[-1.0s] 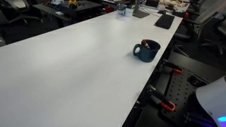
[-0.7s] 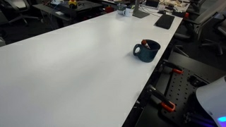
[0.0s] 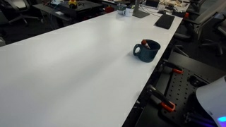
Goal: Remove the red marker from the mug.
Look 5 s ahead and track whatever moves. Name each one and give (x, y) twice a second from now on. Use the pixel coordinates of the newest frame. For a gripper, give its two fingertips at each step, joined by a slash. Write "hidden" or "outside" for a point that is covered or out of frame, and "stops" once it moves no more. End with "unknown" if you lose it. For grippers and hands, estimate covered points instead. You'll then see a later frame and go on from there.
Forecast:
gripper: outside outside outside outside (161, 3)/(153, 11) (160, 17)/(156, 23) (162, 21)/(163, 28) (162, 20)/(163, 27) (158, 29)/(158, 33) (154, 35)/(155, 41) (151, 40)/(153, 44)

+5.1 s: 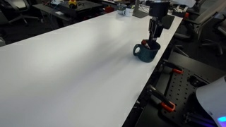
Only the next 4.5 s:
red marker: (148, 49) (148, 49) (148, 49) (148, 49) (149, 45) (153, 32) (159, 19) (147, 32) (135, 48) (134, 56)
gripper: (150, 40)/(153, 44) (149, 40)/(152, 44) (147, 44)/(149, 47) (147, 50)/(148, 51) (147, 48)/(148, 50) (152, 33)/(152, 35) (162, 18)/(163, 20) (146, 36)/(146, 38) (133, 50)/(132, 52) (134, 58)/(133, 60)

